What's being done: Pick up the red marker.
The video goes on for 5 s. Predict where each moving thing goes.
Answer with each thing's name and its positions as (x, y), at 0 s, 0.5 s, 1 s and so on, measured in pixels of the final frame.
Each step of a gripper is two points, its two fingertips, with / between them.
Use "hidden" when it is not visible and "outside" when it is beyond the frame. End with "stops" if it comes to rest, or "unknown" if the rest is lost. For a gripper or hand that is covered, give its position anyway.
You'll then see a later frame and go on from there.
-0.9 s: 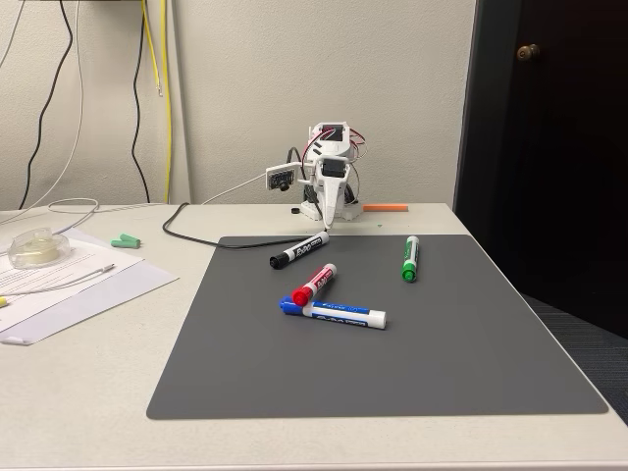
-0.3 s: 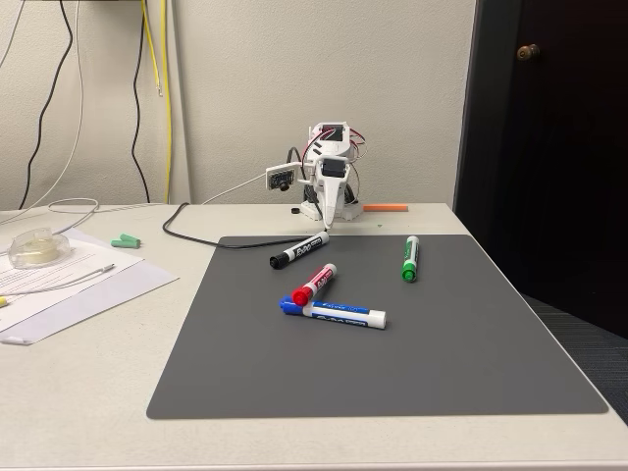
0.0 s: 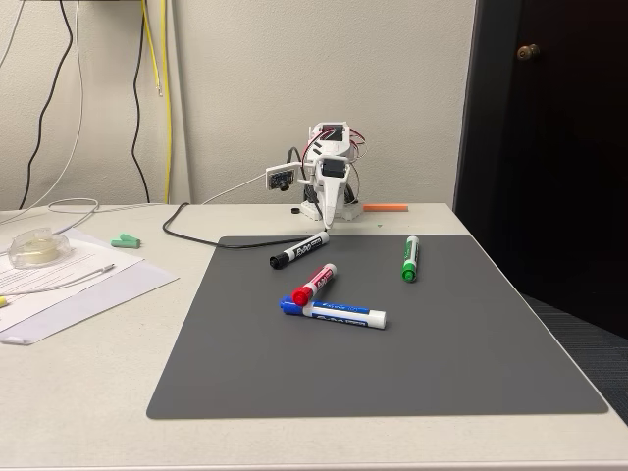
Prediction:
white robot gripper: (326, 228)/(328, 230) (326, 228)/(328, 230) (327, 228)/(329, 230) (316, 205)/(317, 207) (293, 210)/(296, 212) (300, 237)/(320, 239) (307, 265)/(344, 267) (305, 274)/(345, 275) (297, 283)/(341, 284) (301, 287)/(342, 289) (302, 287)/(335, 291)

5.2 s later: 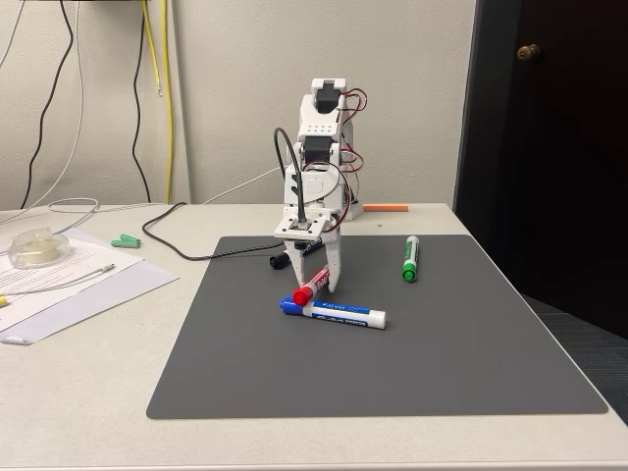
red marker: (313, 285) (310, 282) (307, 280) (305, 278) (304, 277) (300, 255) (324, 168) (330, 90) (326, 71) stops
white robot gripper: (302, 287)/(332, 291) (301, 287)/(325, 291) (299, 286)/(318, 291) (298, 285)/(314, 290) (298, 285)/(313, 290) (299, 261)/(314, 265) (325, 179)/(333, 181) (330, 100)/(331, 93) (326, 79)/(326, 69) stops

